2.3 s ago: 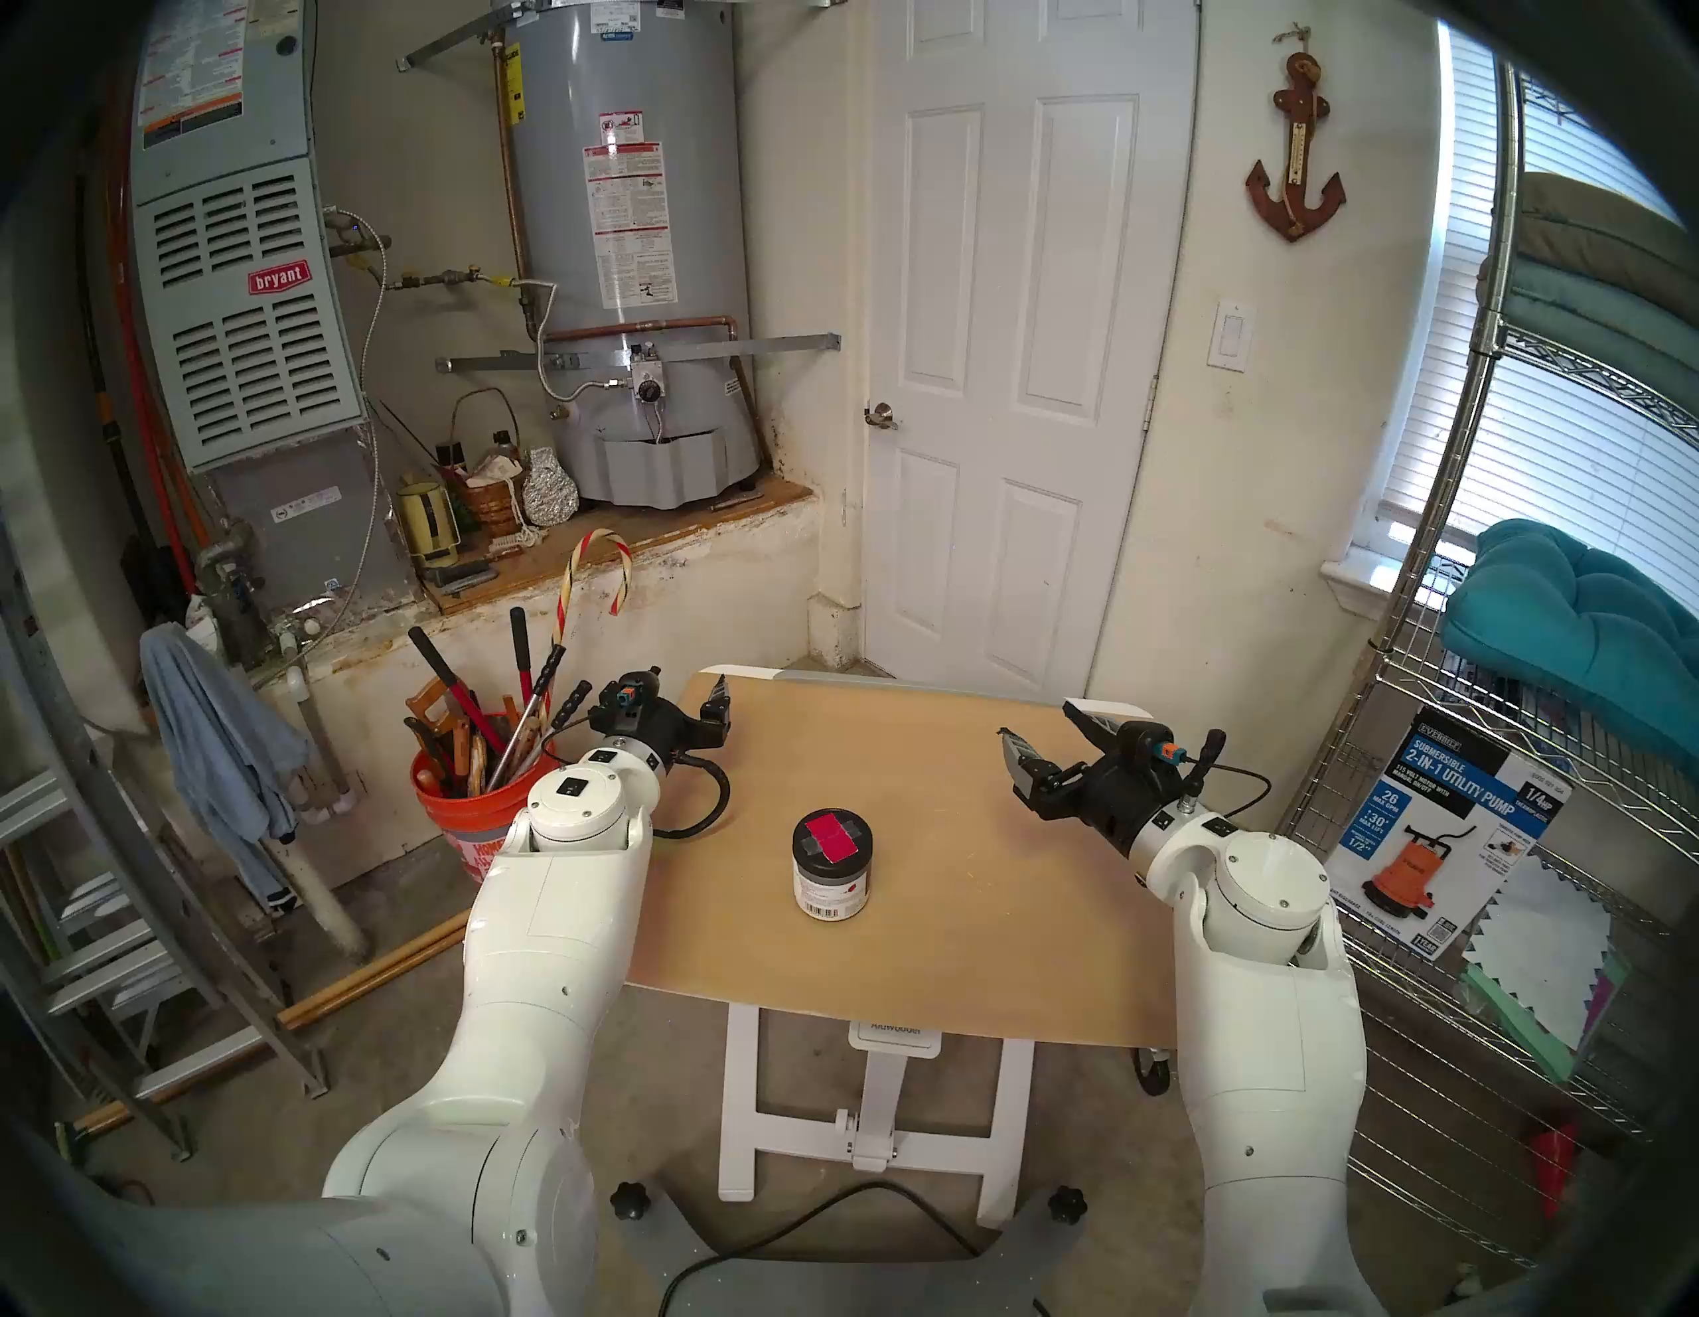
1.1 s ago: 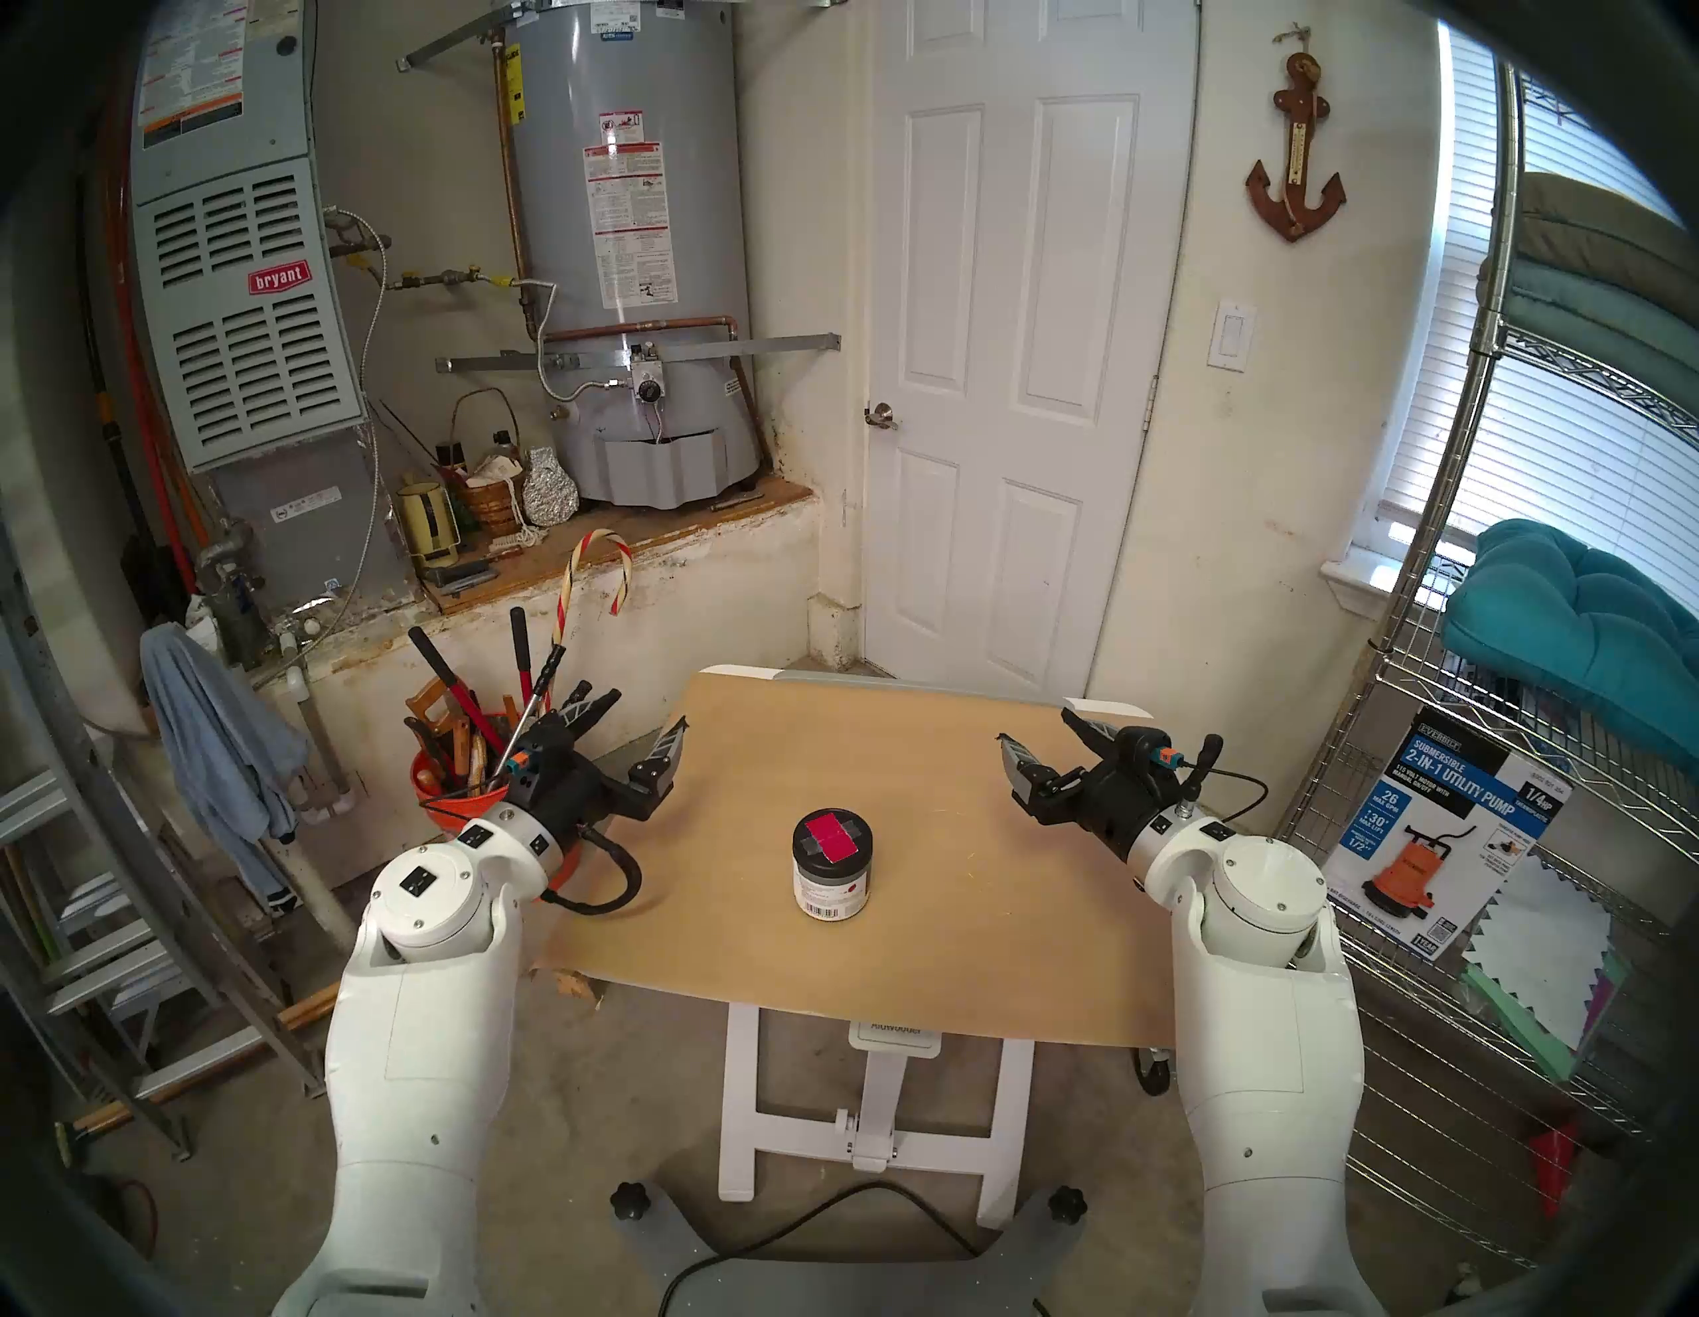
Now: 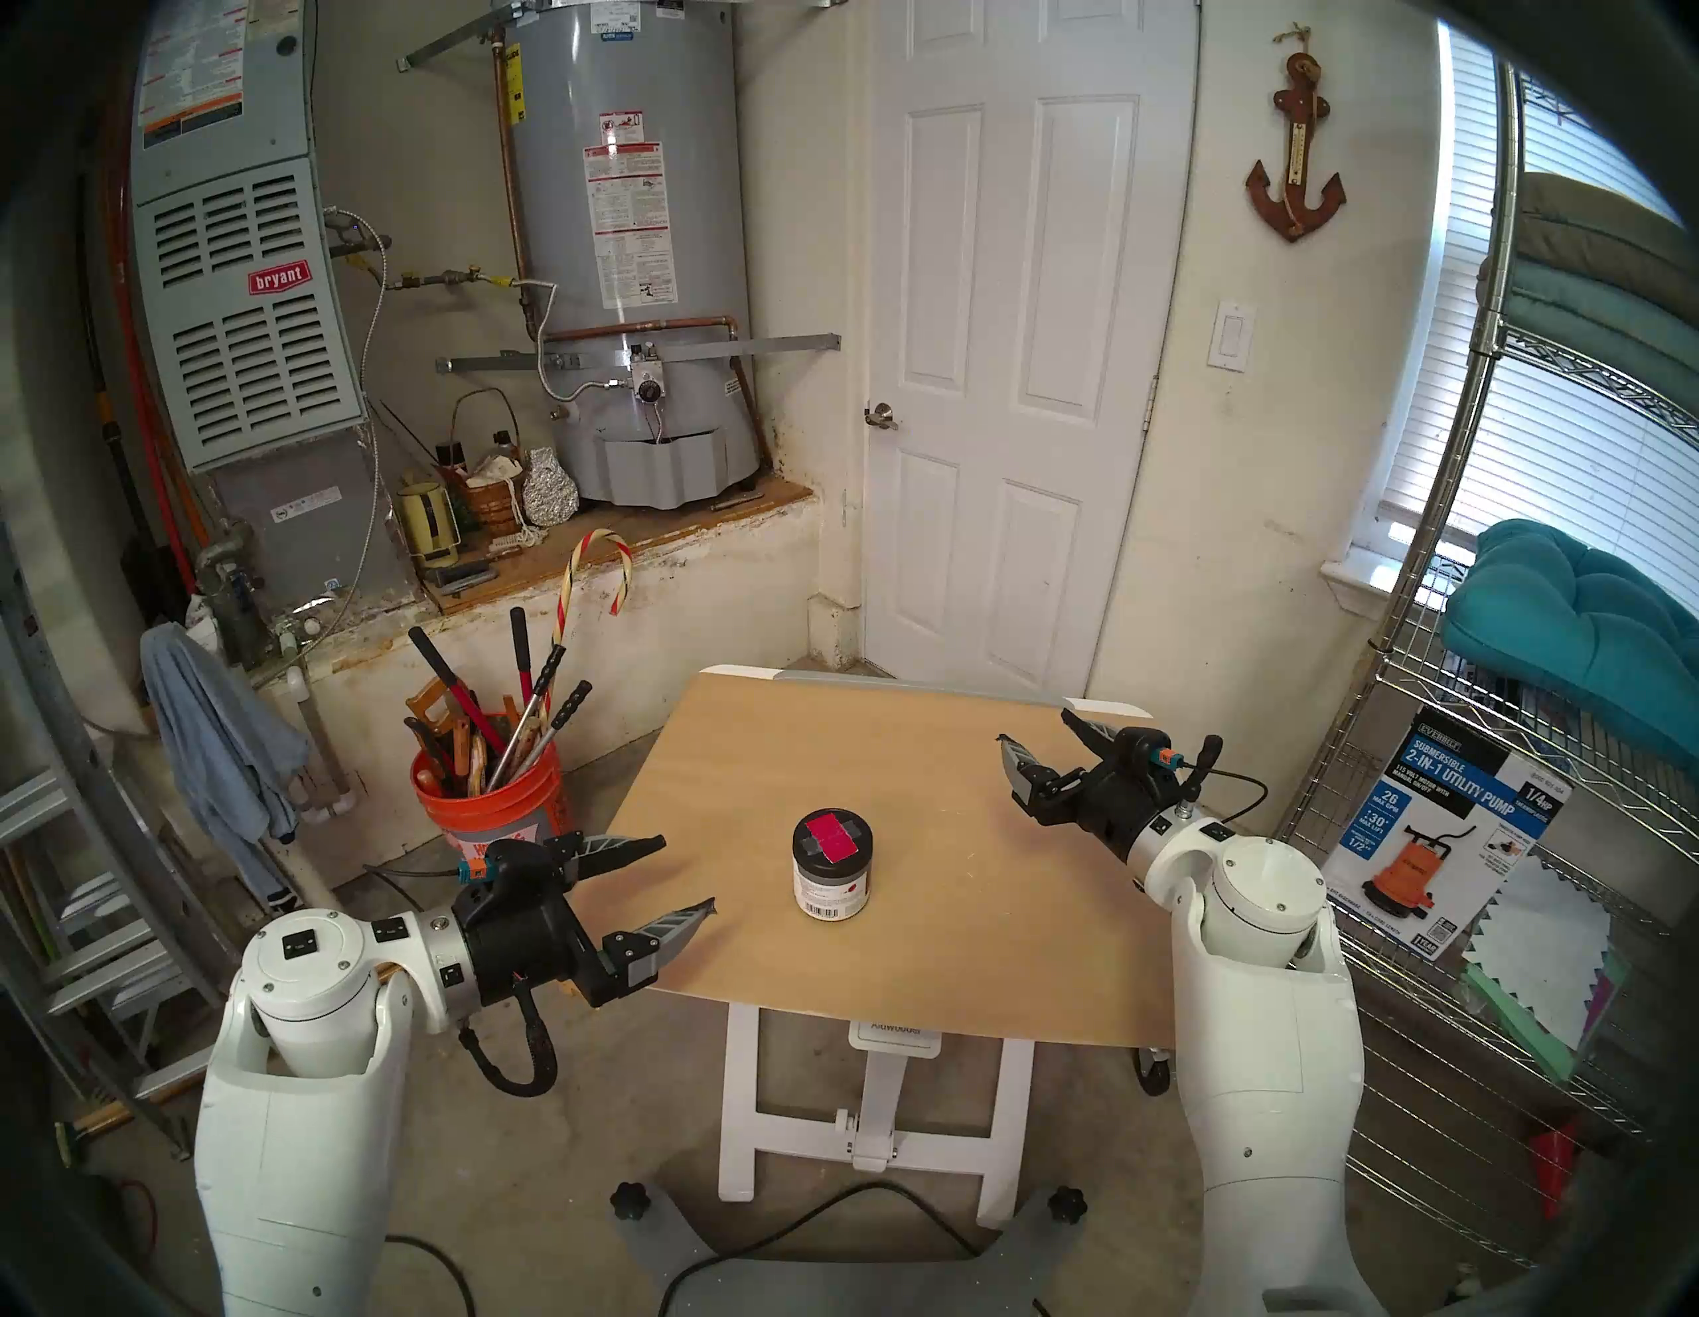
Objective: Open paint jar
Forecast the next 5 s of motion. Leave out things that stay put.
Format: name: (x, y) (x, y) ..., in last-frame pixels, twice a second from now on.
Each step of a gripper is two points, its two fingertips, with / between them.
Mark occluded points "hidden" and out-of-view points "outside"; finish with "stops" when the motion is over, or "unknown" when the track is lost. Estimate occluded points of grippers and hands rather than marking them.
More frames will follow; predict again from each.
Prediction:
paint jar with black lid: (831, 866) (831, 866) (831, 866) (834, 864) (840, 861) (847, 858) (849, 847) (849, 847) (850, 847) (854, 847) (860, 837)
robot's left gripper: (660, 841)/(708, 897) (677, 866)/(729, 922) (709, 862)/(757, 919) (739, 855)/(783, 912) (774, 836)/(815, 895) (803, 835)/(840, 895) (829, 824)/(864, 884) (831, 817)/(863, 878) (835, 827)/(866, 886) (847, 830)/(875, 885) (844, 824)/(868, 865)

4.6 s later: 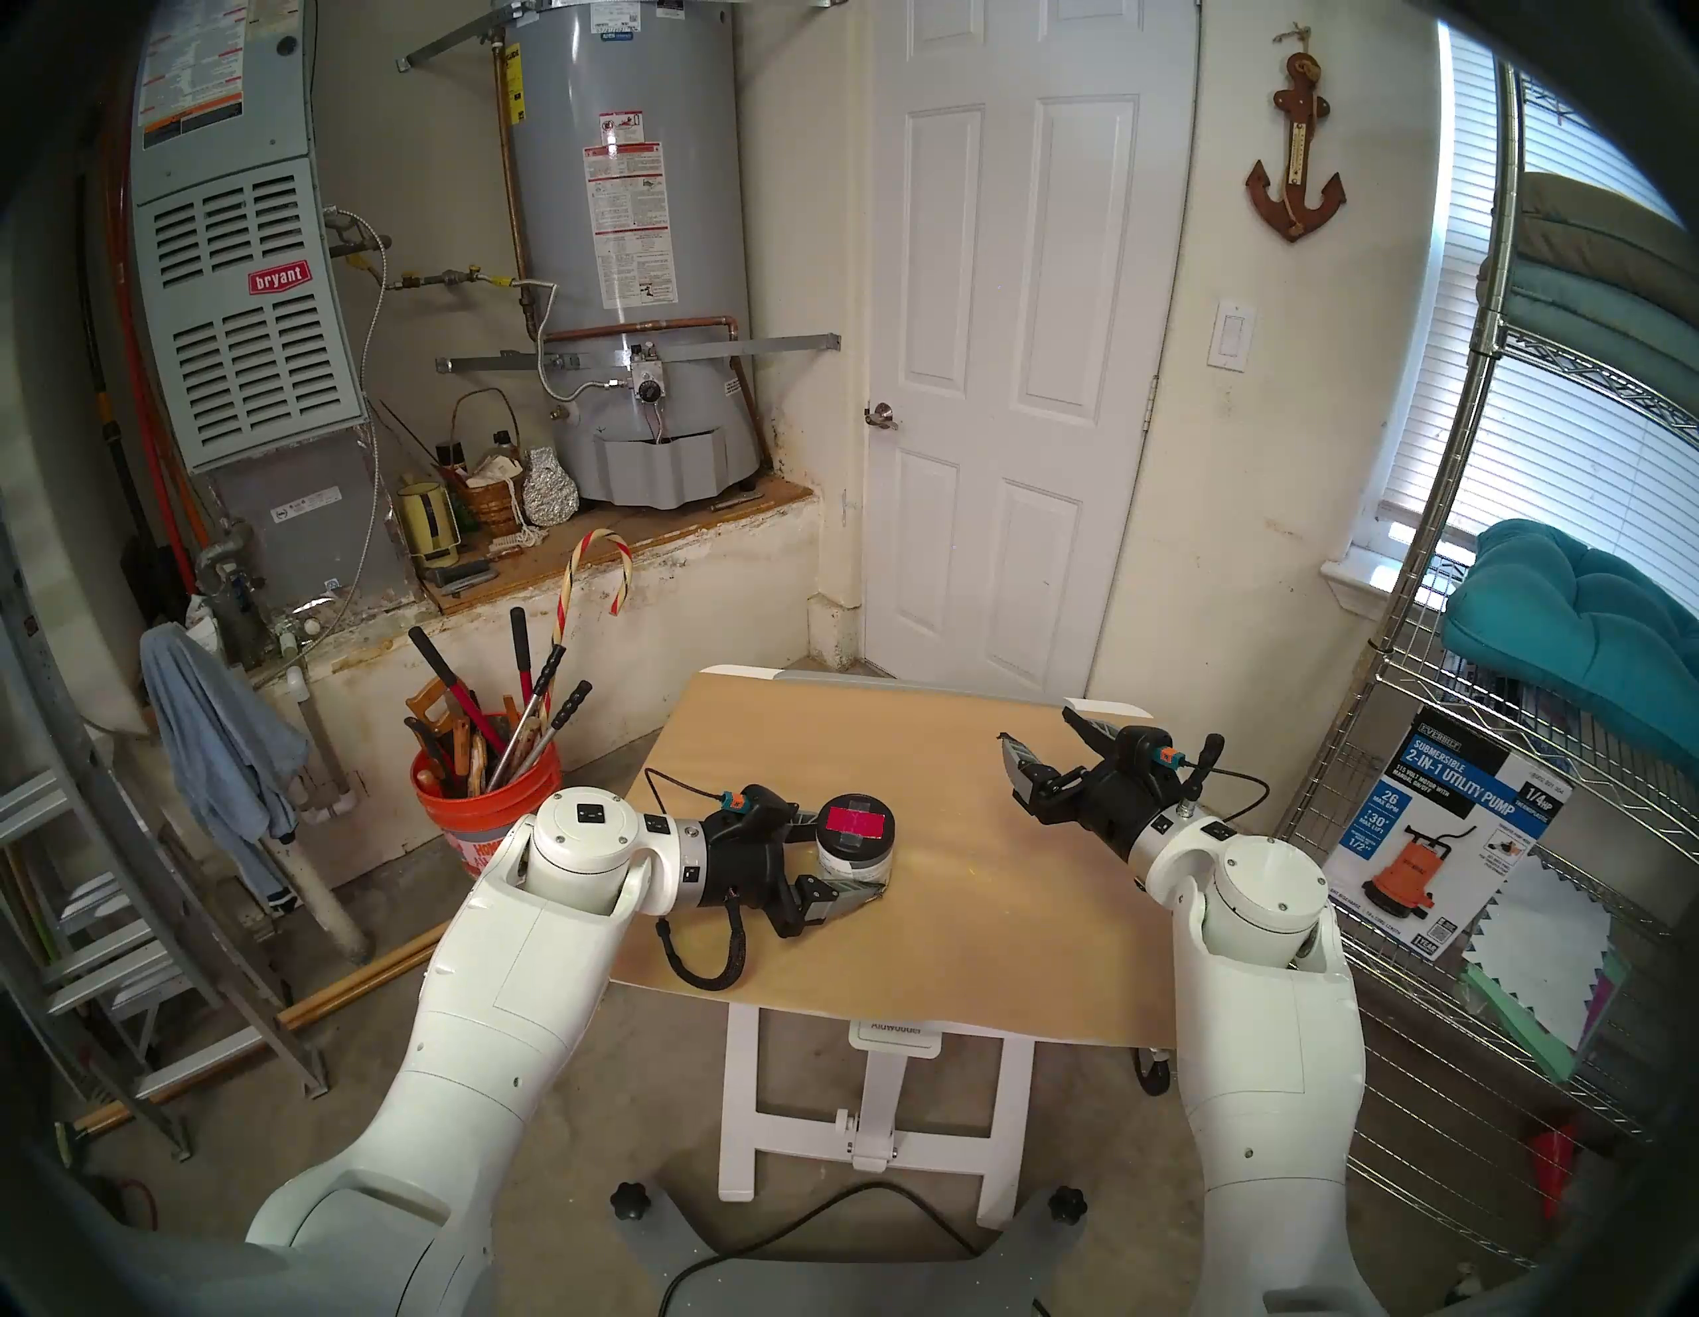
paint jar with black lid: (855, 847) (861, 835) (868, 823) (879, 811) (893, 810) (895, 823) stops
robot's left gripper: (849, 833)/(874, 881) (842, 818)/(866, 859) (856, 815)/(877, 851) (876, 801)/(895, 836) (892, 800)/(909, 837) (892, 817)/(908, 853) stops
robot's right gripper: (1064, 715)/(1002, 735) (1064, 715)/(1002, 735) (1064, 716)/(1002, 735) (1064, 716)/(1002, 735) (1064, 716)/(1002, 735) (1064, 715)/(1002, 734) (1063, 716)/(1002, 735) (1034, 725)/(979, 755) (979, 742)/(929, 785) (940, 779)/(890, 830) (920, 786)/(870, 838)

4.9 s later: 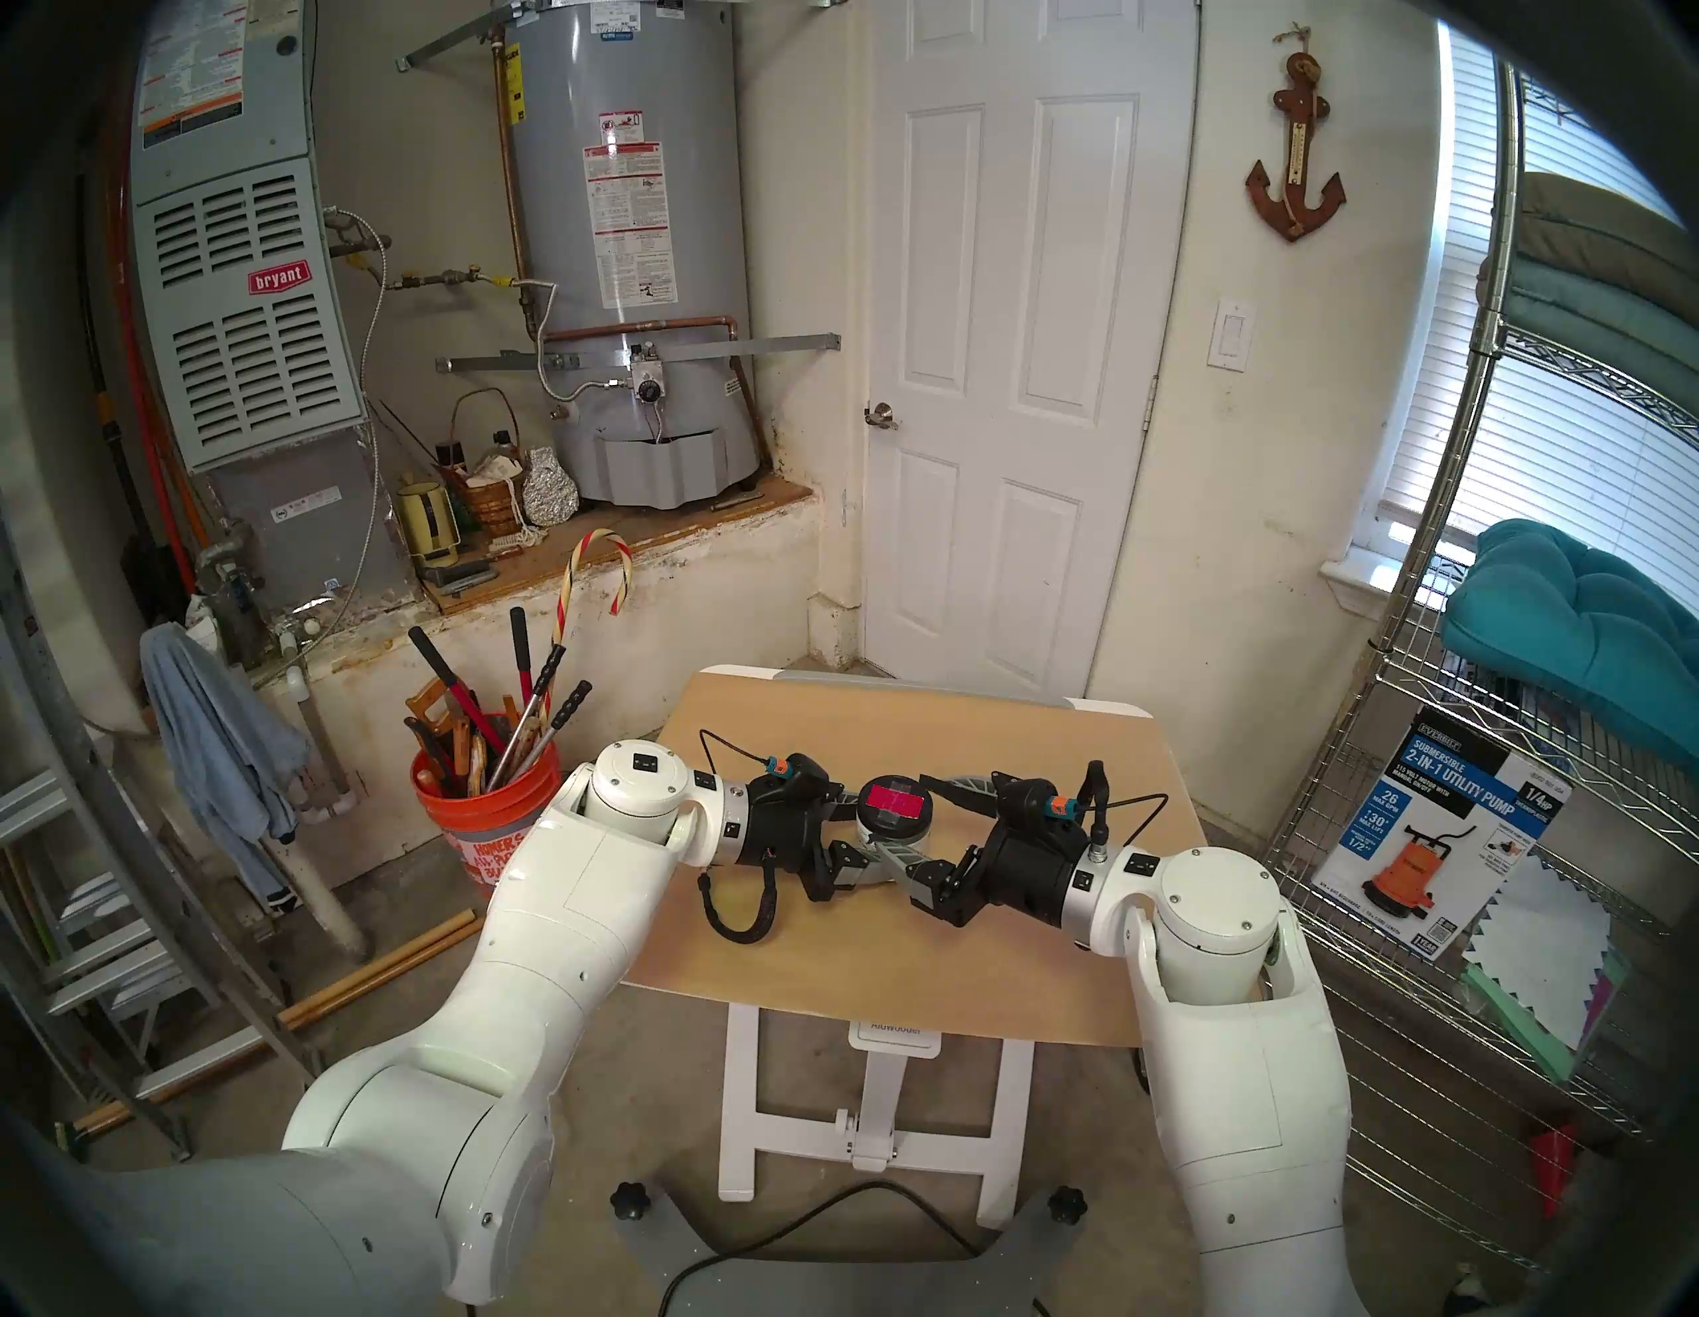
robot's right gripper: (923, 785)/(873, 837) (917, 776)/(866, 826) (916, 779)/(865, 824) (914, 775)/(862, 816) (911, 775)/(859, 815) (909, 783)/(857, 825) (908, 783)/(856, 824) (908, 784)/(857, 823) (899, 793)/(867, 822) (893, 795)/(872, 828) (882, 799)/(872, 834)

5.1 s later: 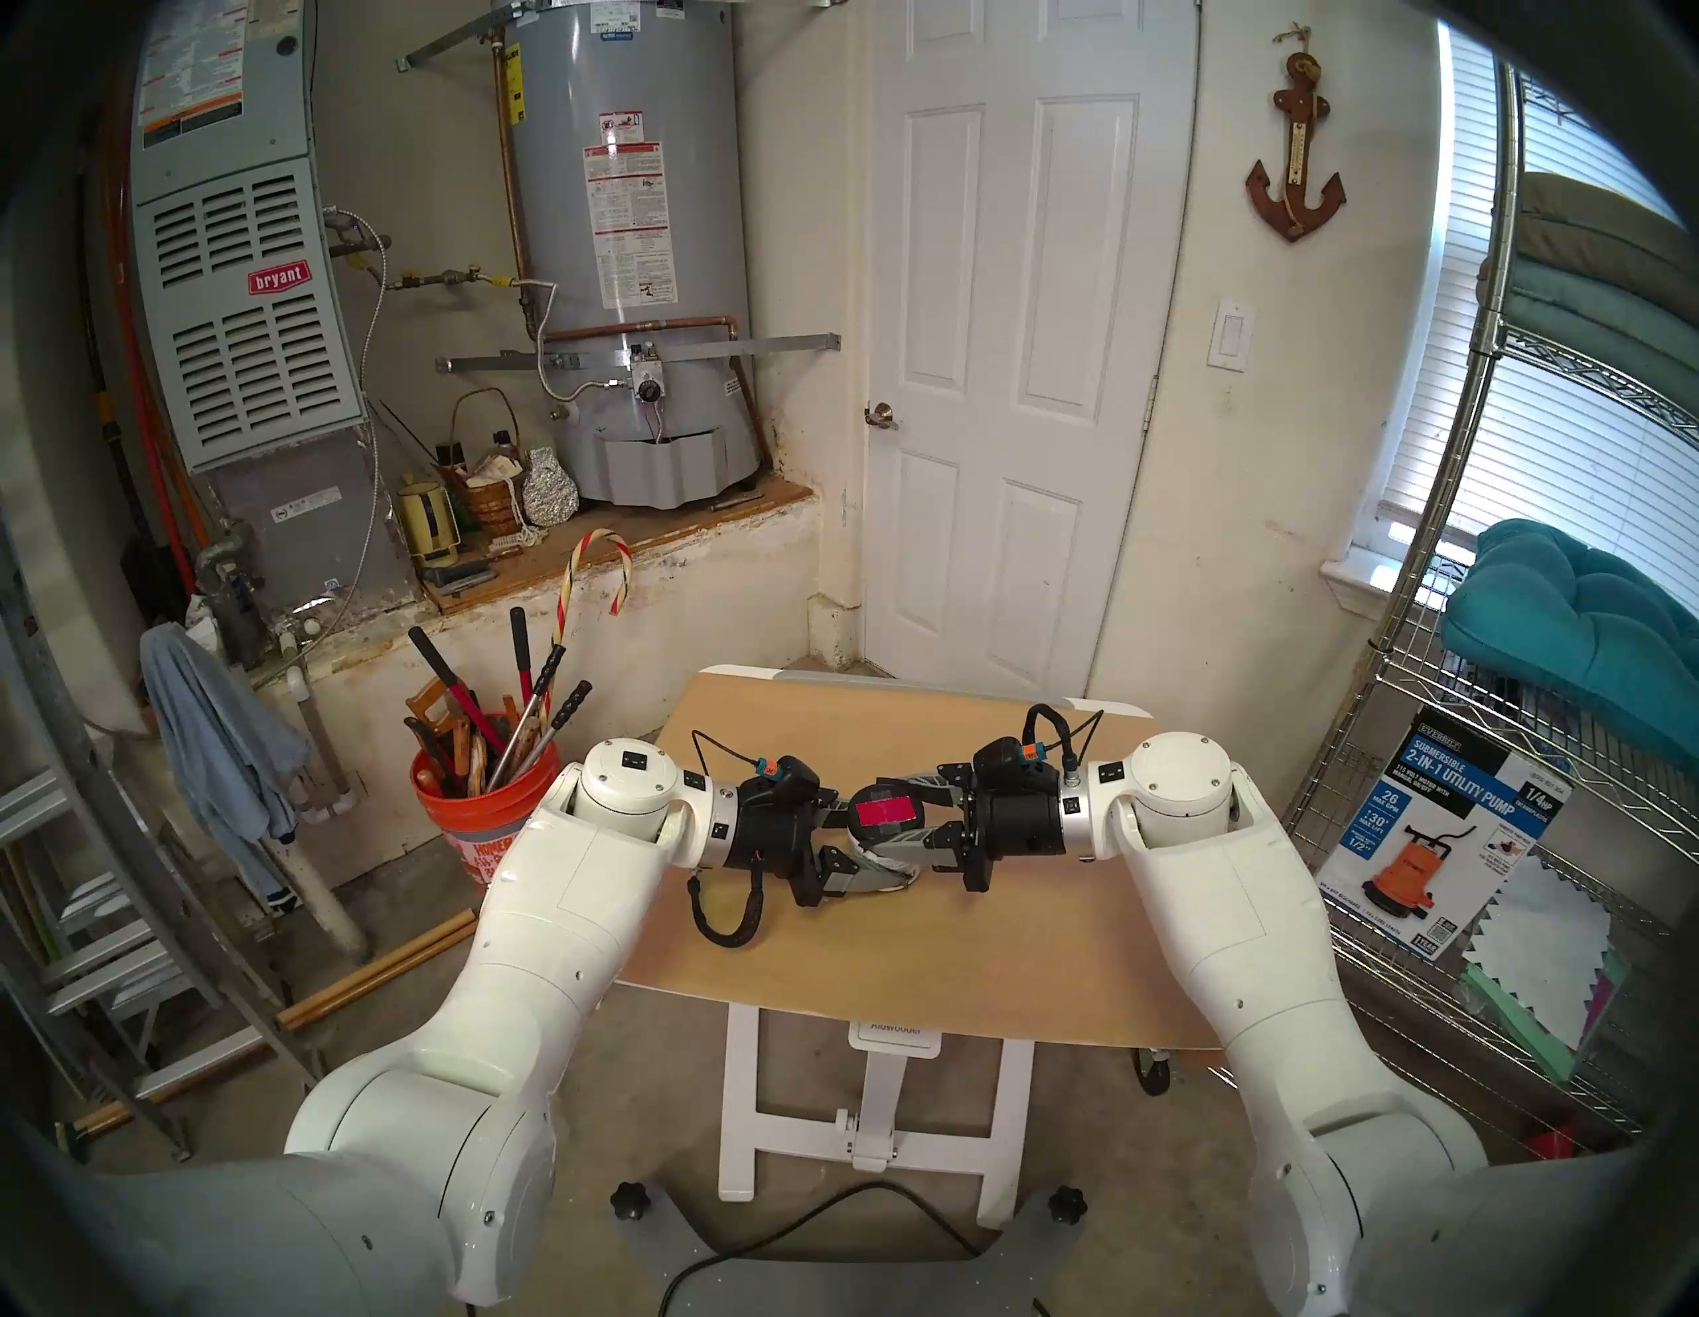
robot's right gripper: (880, 801)/(872, 836) (871, 802)/(869, 837) (864, 798)/(865, 836) (874, 788)/(878, 849) (887, 757)/(880, 808) (908, 723)/(881, 768) (920, 745)/(884, 784) (915, 760)/(873, 800) (917, 780)/(860, 819) (939, 802)/(870, 831) (930, 802)/(860, 826)

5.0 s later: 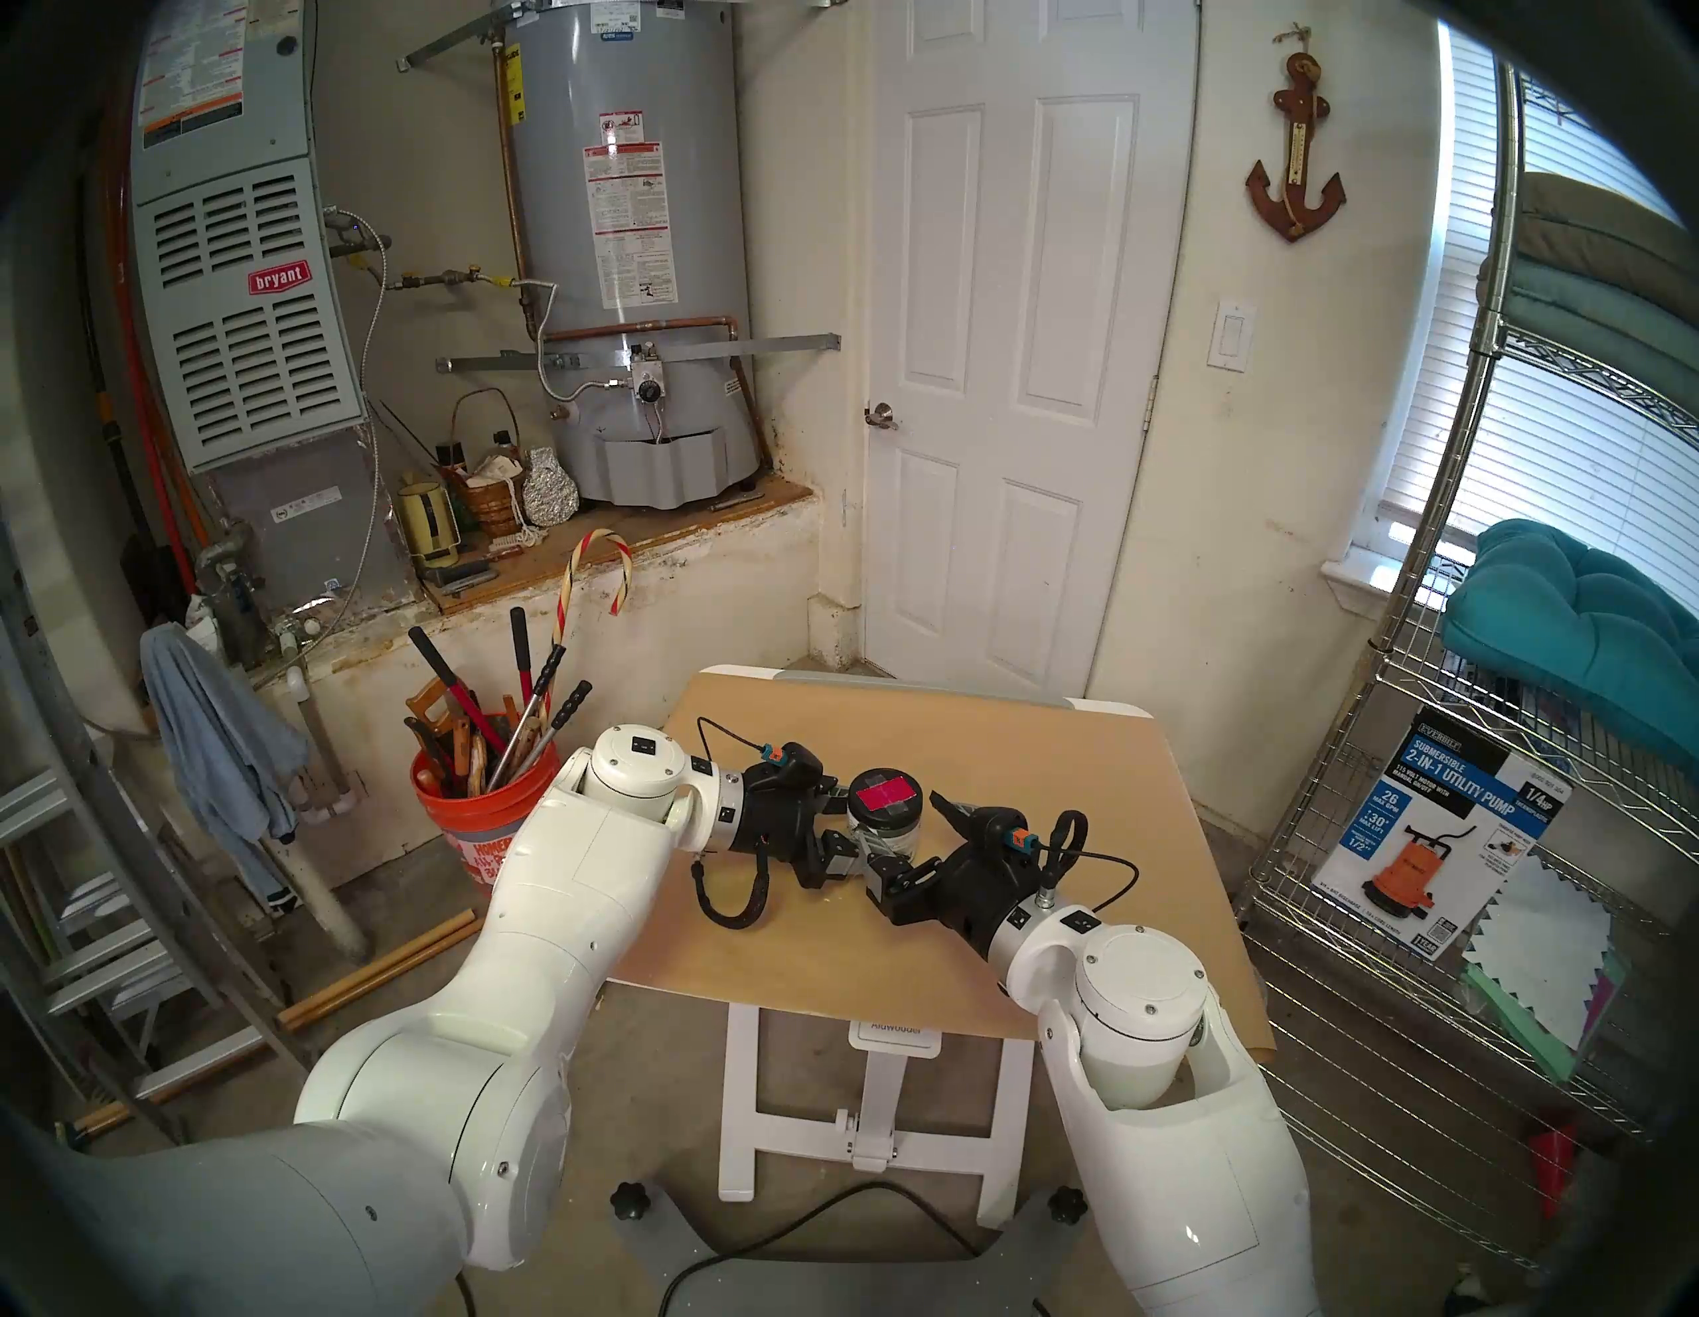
paint jar with black lid: (884, 815) (884, 815) (883, 814) (881, 812) (878, 811) (875, 809) (872, 807) (863, 806) (851, 803) (849, 802) (862, 795)
robot's left gripper: (883, 815)/(897, 849) (883, 814)/(896, 848) (882, 813)/(895, 847) (881, 812)/(895, 846) (879, 808)/(892, 842) (877, 806)/(890, 839) (875, 807)/(887, 840) (867, 807)/(877, 841) (856, 803)/(863, 838) (854, 801)/(859, 836) (865, 795)/(871, 830)
robot's right gripper: (930, 802)/(860, 826) (917, 809)/(849, 833) (913, 797)/(846, 821) (913, 794)/(846, 817) (913, 791)/(846, 812) (900, 792)/(858, 807) (896, 794)/(862, 810) (892, 796)/(863, 817) (886, 796)/(865, 816) (851, 821)/(846, 827) (910, 757)/(866, 799)

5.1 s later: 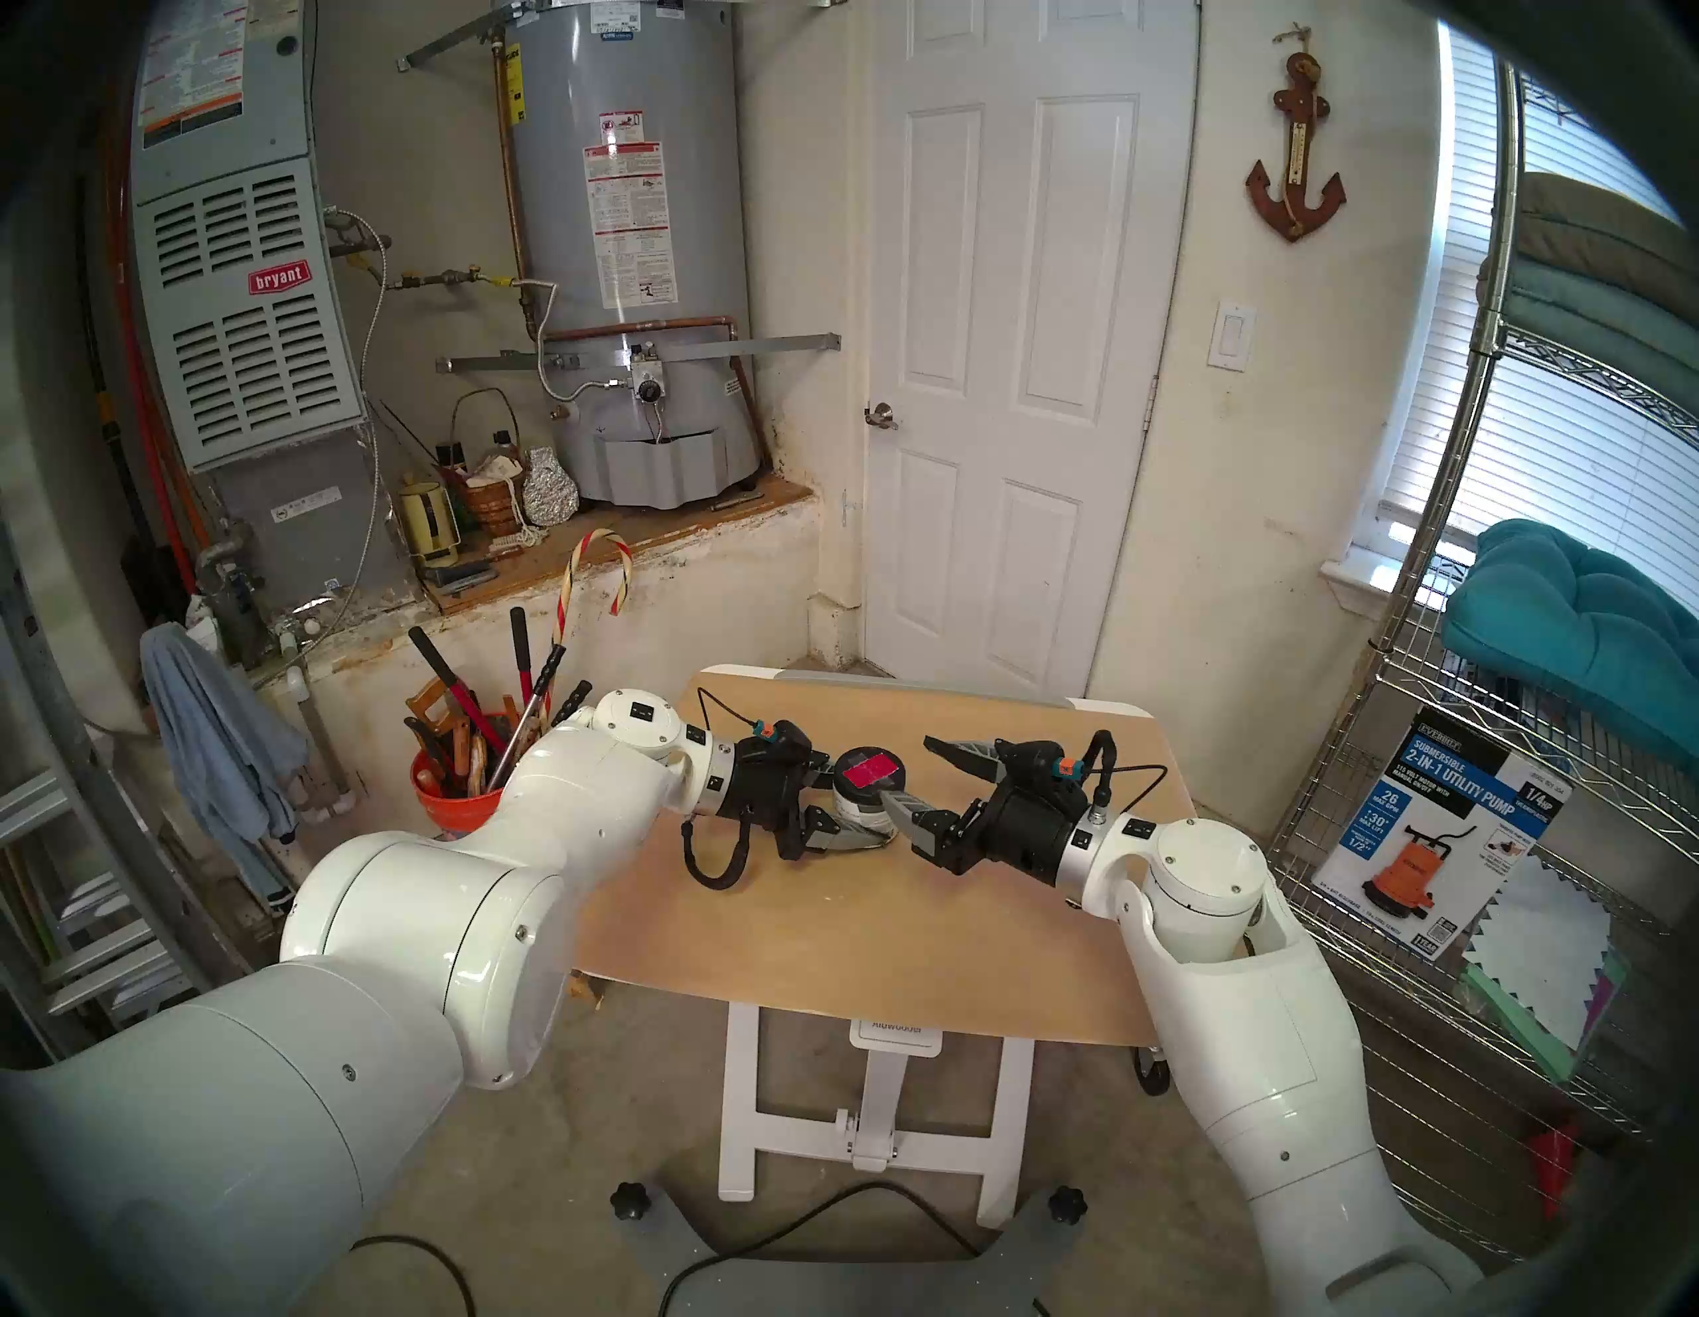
paint jar with black lid: (865, 794) (897, 789) (913, 794) (916, 802) (908, 807) (907, 808) (905, 810) (903, 807) (889, 807) stops
robot's left gripper: (869, 794)/(876, 830) (898, 788)/(909, 823) (914, 790)/(928, 825) (914, 801)/(929, 837) (905, 805)/(922, 841) (903, 808)/(920, 843) (902, 809)/(918, 844) (900, 809)/(916, 844) (889, 810)/(902, 845) stops
robot's right gripper: (923, 748)/(876, 789) (916, 768)/(855, 799) (921, 761)/(853, 790) (931, 769)/(863, 796) (936, 763)/(868, 786) (939, 768)/(872, 789) (933, 769)/(868, 790) (919, 771)/(875, 791) (901, 772)/(867, 795) (889, 771)/(864, 798) (883, 773)/(866, 802)

